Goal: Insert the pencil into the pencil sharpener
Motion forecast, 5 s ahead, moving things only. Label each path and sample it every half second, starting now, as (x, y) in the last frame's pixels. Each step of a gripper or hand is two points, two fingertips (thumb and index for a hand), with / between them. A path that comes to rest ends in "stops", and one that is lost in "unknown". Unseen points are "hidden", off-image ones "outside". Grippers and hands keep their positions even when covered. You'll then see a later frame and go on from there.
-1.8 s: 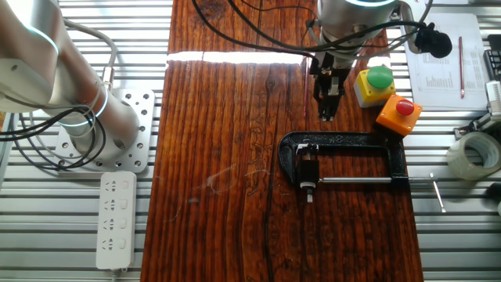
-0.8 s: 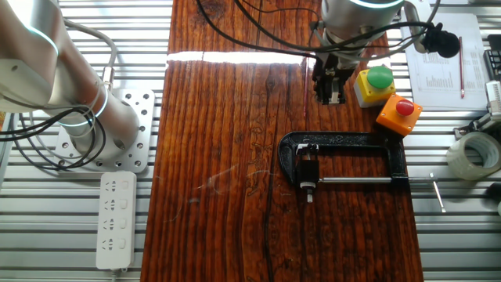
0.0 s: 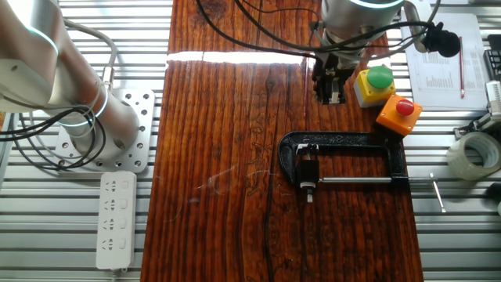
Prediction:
gripper: (318, 98)/(318, 98) (318, 98)/(318, 98) (318, 98)/(318, 98) (318, 98)/(318, 98) (318, 98)/(318, 98) (315, 98)/(315, 98) (316, 96)/(316, 96) (316, 88)/(316, 88) (315, 83)/(315, 83) stops

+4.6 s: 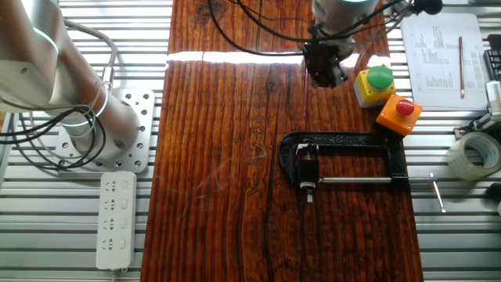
gripper: (316, 85)/(316, 85) (318, 84)/(318, 84) (318, 86)/(318, 86) (317, 86)/(317, 86) (317, 87)/(317, 87) (313, 84)/(313, 84) (300, 68)/(300, 68) (299, 70)/(299, 70) (307, 70)/(310, 70) (305, 73)/(313, 73) (304, 73)/(312, 73)

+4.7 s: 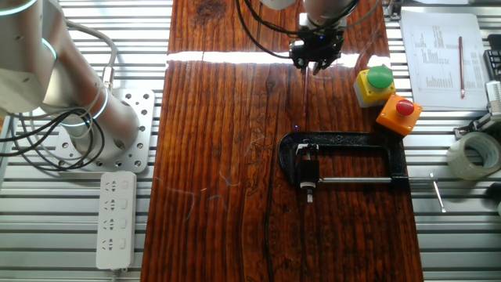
orange box with red button: (398, 116) (398, 116) (398, 116) (398, 116) (398, 116) (398, 116) (416, 75) (443, 13) hidden hidden hidden
human hand: outside outside outside outside outside (458, 32)/(455, 45) (416, 57)/(404, 64) (440, 0)/(430, 4) outside outside outside

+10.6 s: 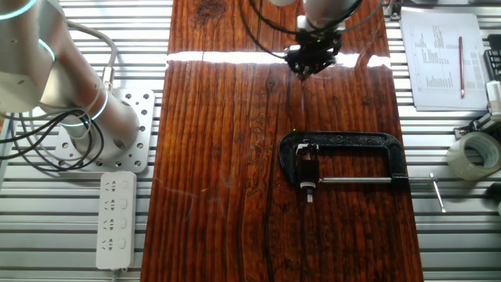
red pencil: (302, 86) (298, 91) (296, 99) (296, 104) (296, 108) (297, 113) (299, 114) (300, 115) (301, 116) (301, 118) (301, 120)
gripper: (302, 78)/(304, 78) (295, 84)/(297, 83) (293, 91)/(295, 91) (294, 97)/(296, 97) (293, 100)/(295, 100) (293, 104)/(295, 103) (295, 105)/(297, 105) (297, 106)/(299, 106) (298, 107)/(300, 107) (298, 109)/(300, 109) (298, 112)/(300, 111)

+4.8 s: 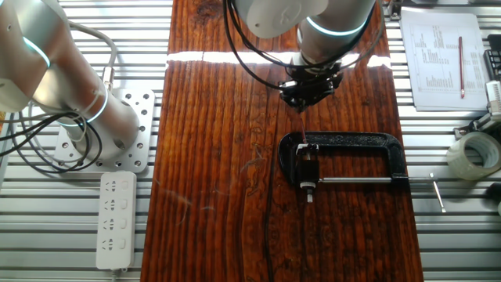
red pencil: (301, 119) (301, 122) (300, 124) (300, 126) (300, 127) (300, 127) (300, 128) stops
gripper: (298, 110)/(300, 110) (297, 113)/(299, 113) (297, 116)/(299, 115) (297, 118)/(299, 117) (297, 118)/(299, 118) (297, 119)/(299, 119) stops

